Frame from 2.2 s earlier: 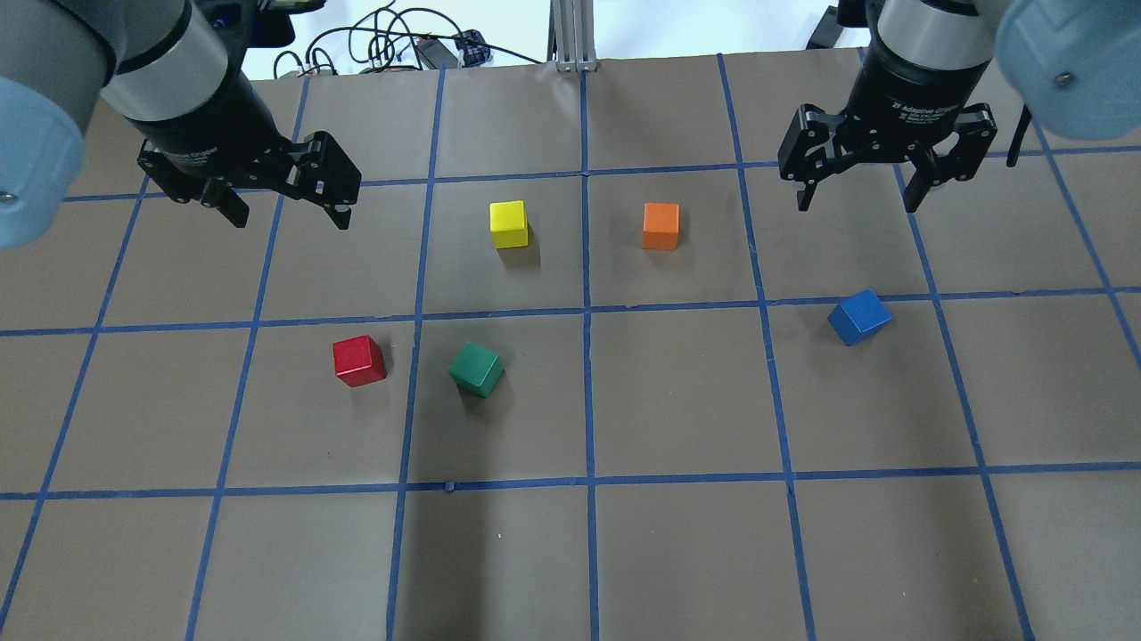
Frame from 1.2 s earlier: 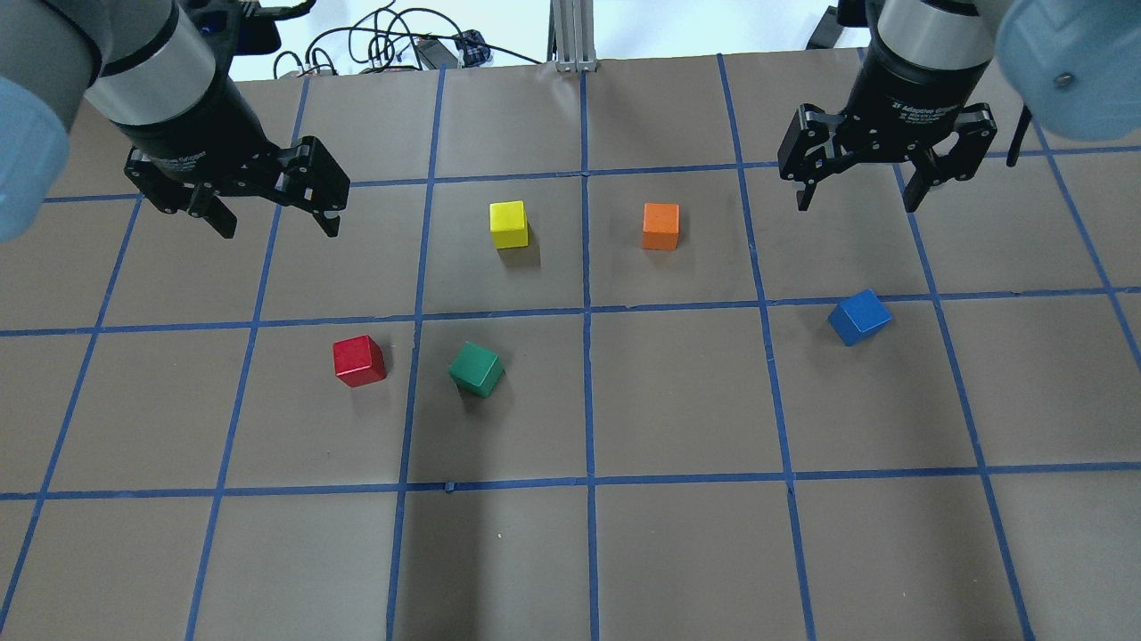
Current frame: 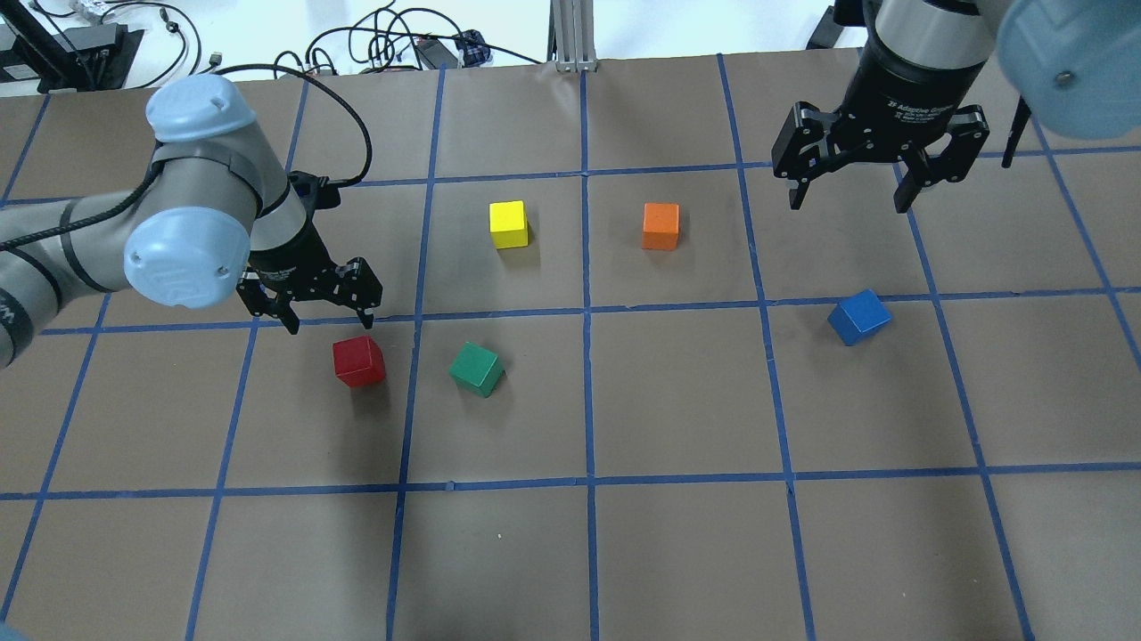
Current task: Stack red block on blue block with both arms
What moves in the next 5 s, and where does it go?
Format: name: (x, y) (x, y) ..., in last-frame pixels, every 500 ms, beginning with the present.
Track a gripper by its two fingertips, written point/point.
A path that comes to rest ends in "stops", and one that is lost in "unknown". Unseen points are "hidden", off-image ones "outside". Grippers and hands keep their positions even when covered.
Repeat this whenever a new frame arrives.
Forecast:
red block: (358, 360) (358, 361) (367, 328) (381, 275) (514, 269) (585, 287) stops
robot's left gripper: (299, 328)/(367, 323) (319, 352)/(382, 346) (334, 354)/(371, 350) (362, 278)/(400, 274) (500, 265)/(539, 262) (566, 285)/(603, 281) (565, 288)/(605, 284) (526, 251)/(591, 246) (395, 213)/(472, 217) (284, 194)/(375, 198) (259, 203)/(355, 204)
robot's right gripper: (797, 203)/(894, 207) (797, 203)/(893, 207) (796, 204)/(892, 208) (796, 204)/(892, 208) (797, 204)/(893, 208) (797, 206)/(892, 210) (796, 207)/(892, 212) (795, 198)/(890, 202) (783, 199)/(873, 203) (714, 180)/(793, 179) (628, 202)/(698, 202)

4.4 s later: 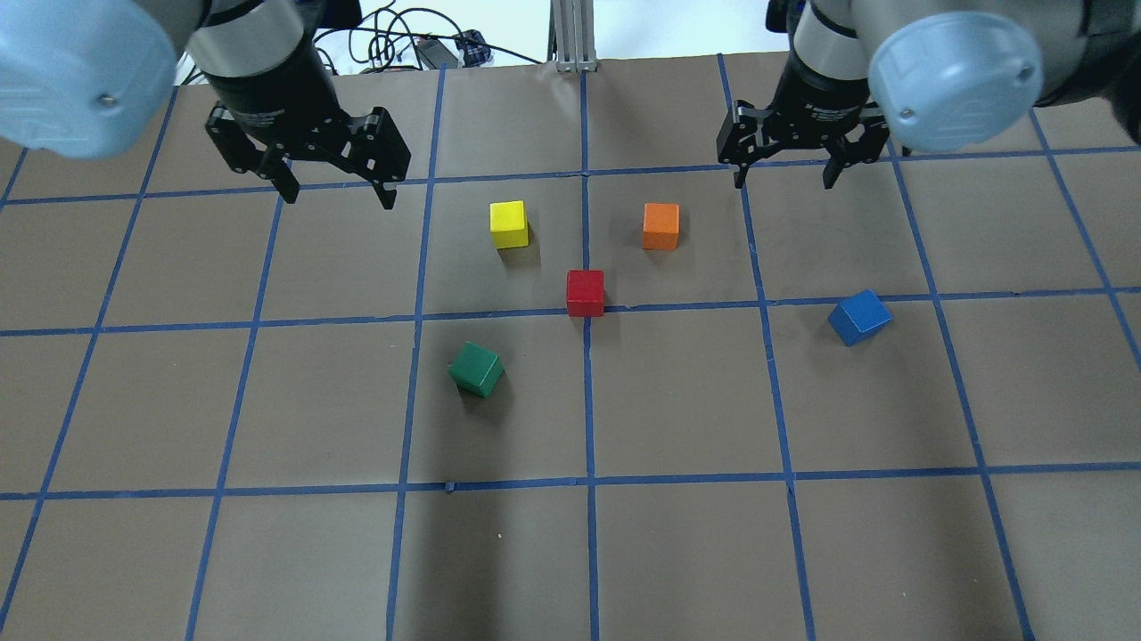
red block: (585, 294) (585, 294) (585, 294) (585, 294) (585, 294) (585, 294) (585, 294) (588, 269) (664, 228) (780, 224) (844, 250)
robot's left gripper: (303, 198)/(391, 203) (263, 201)/(358, 204) (253, 207)/(351, 205) (251, 215)/(350, 213) (247, 216)/(346, 214) (245, 208)/(342, 213) (245, 207)/(341, 212) (249, 200)/(345, 205) stops
robot's right gripper: (741, 183)/(824, 184) (642, 193)/(714, 193) (598, 234)/(665, 233) (573, 262)/(638, 261) (562, 275)/(625, 275) (561, 282)/(622, 282) (564, 288)/(608, 289) (567, 267)/(605, 268) (645, 218)/(685, 223) (756, 217)/(800, 219) (832, 247)/(874, 243)

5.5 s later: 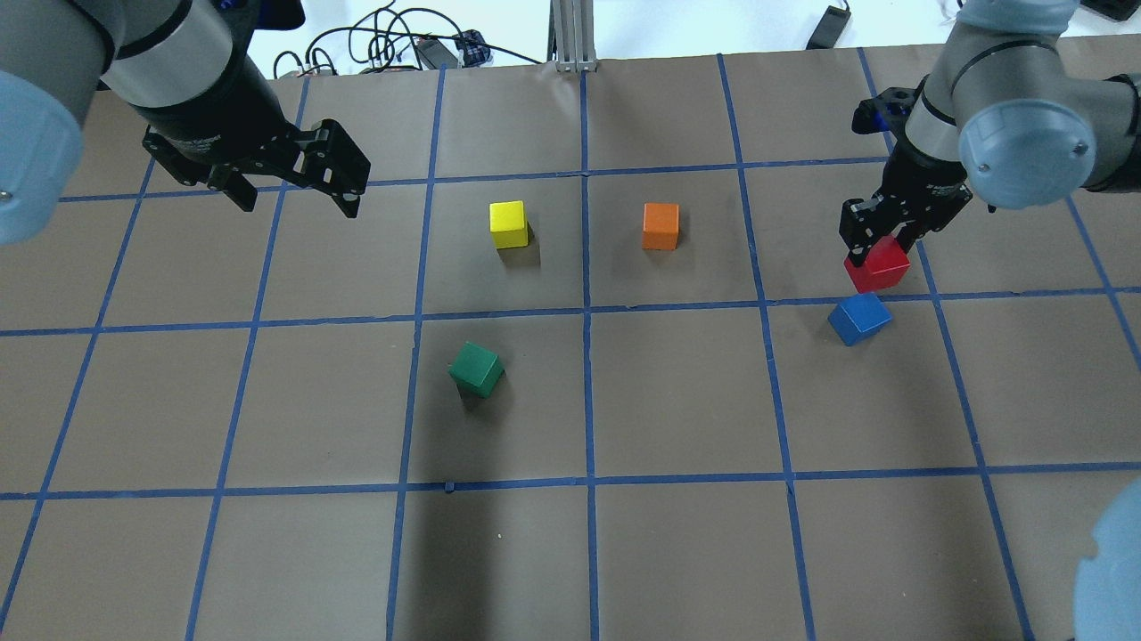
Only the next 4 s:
red block: (877, 264) (881, 272) (875, 287) stops
robot's right gripper: (856, 260)/(895, 253) (862, 272)/(898, 262) (857, 285)/(893, 275) (855, 289)/(891, 280) (854, 291)/(892, 280) (848, 282)/(910, 266) (863, 255)/(935, 243) (819, 222)/(907, 212) (783, 220)/(873, 209)

